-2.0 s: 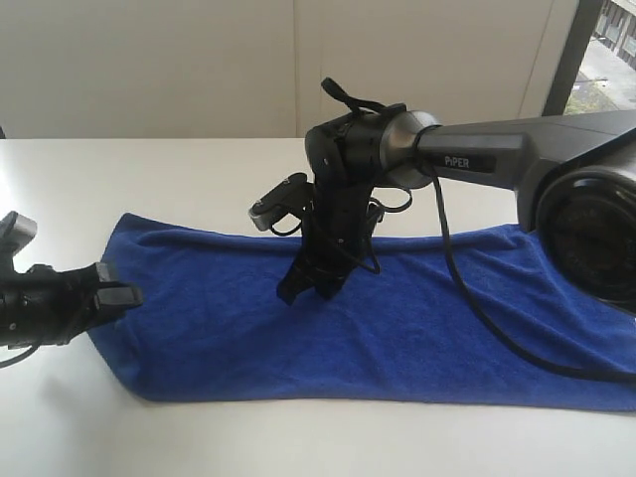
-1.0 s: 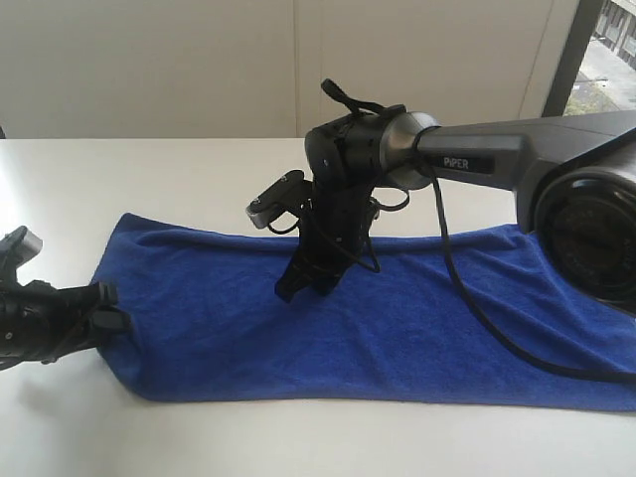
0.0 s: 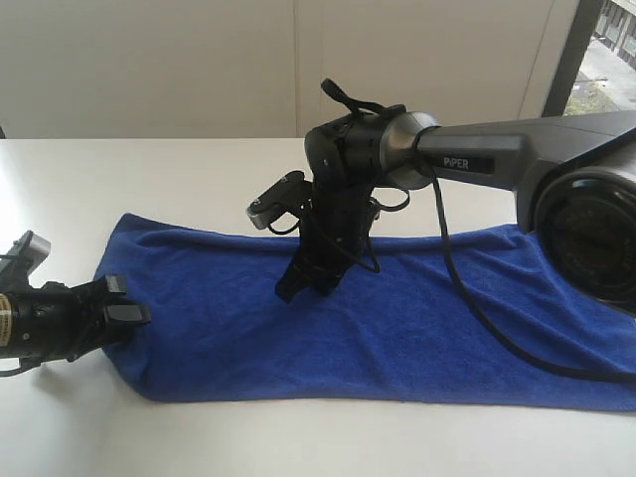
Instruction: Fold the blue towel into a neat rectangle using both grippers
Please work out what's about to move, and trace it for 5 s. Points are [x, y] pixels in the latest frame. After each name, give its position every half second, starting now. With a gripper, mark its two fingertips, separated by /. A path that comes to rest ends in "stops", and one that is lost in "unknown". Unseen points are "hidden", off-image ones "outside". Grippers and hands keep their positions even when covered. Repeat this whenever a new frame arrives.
blue towel: [364, 318] [364, 318] [364, 318] [360, 318] [355, 318] [349, 320] [343, 322] [340, 323] [340, 323] [341, 327] [343, 342]
robot's left gripper: [136, 335]/[157, 314] [136, 326]/[150, 310] [144, 315]/[146, 313] [95, 325]/[98, 323] [63, 348]/[67, 345] [31, 393]/[36, 390] [11, 403]/[50, 382] [41, 315]/[76, 295] [140, 264]/[143, 263] [156, 312]/[159, 311] [152, 321]/[155, 320]
robot's right gripper: [318, 292]/[326, 283] [318, 292]/[326, 283] [318, 292]/[326, 283] [317, 291]/[326, 282] [317, 291]/[325, 282] [316, 290]/[325, 281] [315, 288]/[324, 280] [325, 237]/[328, 233] [451, 291]/[453, 288] [478, 375]/[481, 372] [505, 398]/[506, 397]

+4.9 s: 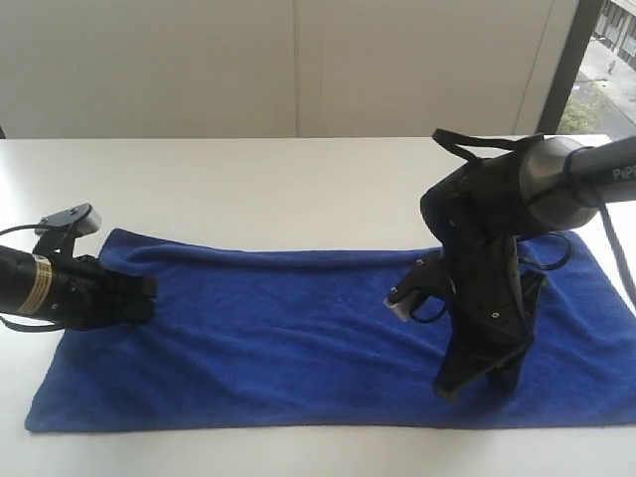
blue towel: [344, 342] [342, 343] [340, 342] [335, 333] [334, 325] [332, 323] [330, 321] [330, 320] [330, 320] [332, 326] [335, 332]
robot's left gripper: [152, 322]/[155, 321] [131, 219]/[134, 218] [121, 249]/[124, 249] [106, 250]/[109, 250] [110, 240]/[113, 240] [144, 218]/[146, 218] [129, 226]/[131, 225] [156, 141]/[159, 140] [97, 203]/[100, 203] [79, 204]/[83, 204] [94, 207]/[97, 207]
robot's right gripper: [503, 396]/[504, 395] [482, 238]/[483, 237] [547, 240]/[547, 240] [534, 240]/[534, 240] [537, 237]/[538, 237] [534, 203]/[535, 203] [535, 230]/[535, 230] [590, 270]/[590, 270] [579, 355]/[579, 354] [586, 374]/[586, 374] [605, 388]/[605, 388]

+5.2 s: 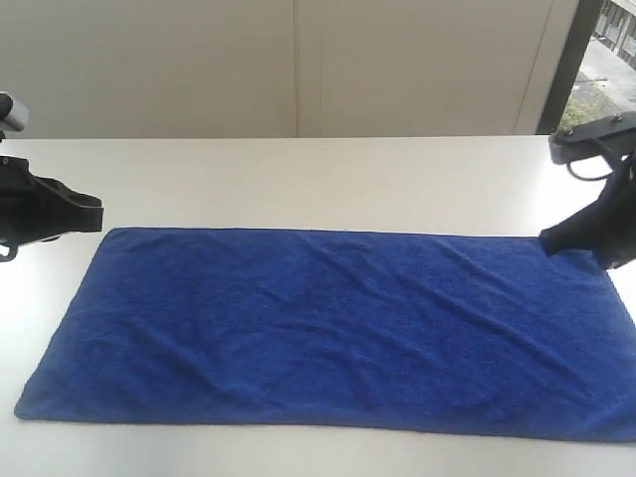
blue towel: [336, 334] [336, 334] [336, 334] [336, 334] [336, 334] [318, 333] [287, 331] [257, 329] [223, 327] [193, 325] [177, 319]
robot's left gripper: [98, 208]/[101, 208] [108, 212]/[111, 212] [120, 233]/[123, 233] [127, 233]/[130, 233] [127, 231]/[130, 231] [127, 231]/[130, 231] [121, 242]/[124, 242] [116, 262]/[119, 262] [57, 295]/[61, 295] outside outside
robot's right gripper: [604, 267]/[609, 265] [594, 313]/[624, 311] [601, 315]/[634, 310] [603, 329]/outside [605, 330]/[620, 331] [607, 326]/[609, 326] [512, 277]/[514, 277] [334, 230]/[335, 230] [203, 242]/[204, 242] [133, 240]/[135, 240] [152, 202]/[154, 202]

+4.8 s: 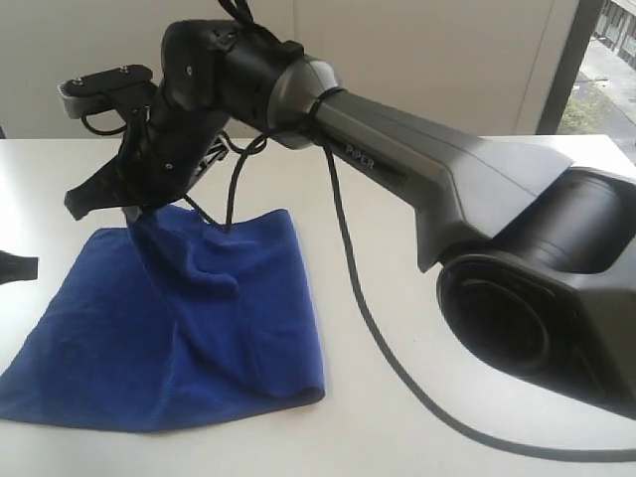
blue towel: [179, 322] [173, 314] [171, 311] [167, 311] [157, 310] [150, 310] [148, 309] [146, 309] [143, 308] [138, 312] [133, 318]
robot's left gripper: outside outside [86, 320]/[90, 320] [62, 333]/[66, 333] [46, 336]/[50, 336] [10, 322]/[14, 322] [70, 244]/[74, 244] [75, 263]/[78, 264] [66, 261]/[69, 261] outside outside
robot's right gripper: [130, 212]/[132, 211] [144, 157]/[146, 157] [153, 144]/[155, 143] [153, 144]/[155, 143] [153, 144]/[155, 143] [153, 144]/[155, 143] [153, 144]/[155, 143] [153, 144]/[155, 143] [153, 144]/[155, 143] [118, 187]/[120, 186] [28, 205]/[29, 205]

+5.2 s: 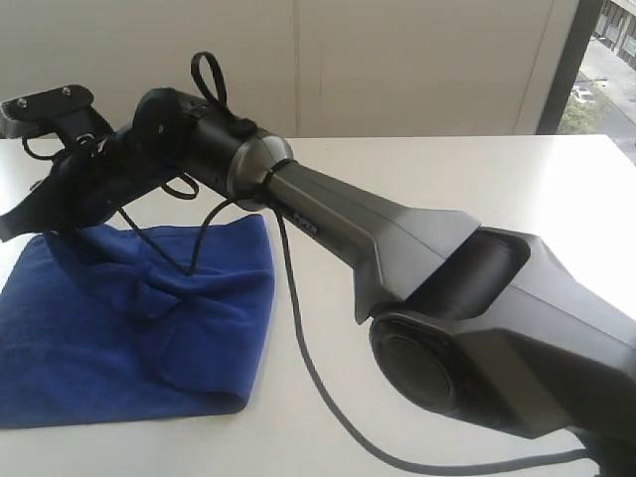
blue towel: [130, 321] [131, 321] [131, 321] [146, 316] [211, 296] [240, 298] [269, 299] [304, 310] [343, 329] [375, 344] [375, 344]
robot's left gripper: outside outside [25, 229]/[29, 229] [50, 235]/[54, 236] [52, 232]/[56, 233] [54, 228]/[58, 229] [104, 267]/[108, 268] [137, 278]/[141, 279] [143, 277]/[146, 279] [223, 278]/[226, 279] [272, 257]/[274, 257]
robot's right gripper: [24, 223]/[42, 215] [158, 161]/[205, 128] [219, 233]/[220, 232] [243, 267]/[243, 267] [324, 257]/[324, 256] [392, 236]/[392, 236] [368, 337]/[368, 337] [442, 367]/[442, 367] [492, 375]/[492, 375] [414, 265]/[414, 265] [414, 243]/[438, 237]

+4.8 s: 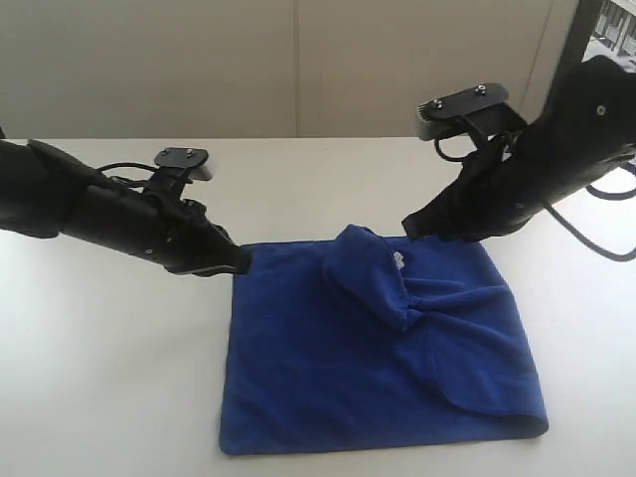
robot's left gripper: [253, 265]/[255, 266] [266, 265]/[268, 265] [295, 243]/[297, 243] [263, 262]/[265, 264] [267, 271]/[269, 272] [266, 264]/[268, 266] [254, 234]/[256, 236] [255, 224]/[257, 226] [249, 215]/[252, 217] [204, 240]/[207, 243] [201, 301]/[203, 303]
robot's right gripper: [435, 236]/[447, 231] [405, 252]/[430, 246] [405, 288]/[430, 283] [401, 267]/[427, 263] [403, 274]/[428, 270] [404, 268]/[429, 264] [373, 293]/[408, 291] [361, 297]/[391, 295] [321, 291]/[328, 291] [364, 282]/[394, 281] [350, 292]/[351, 292]

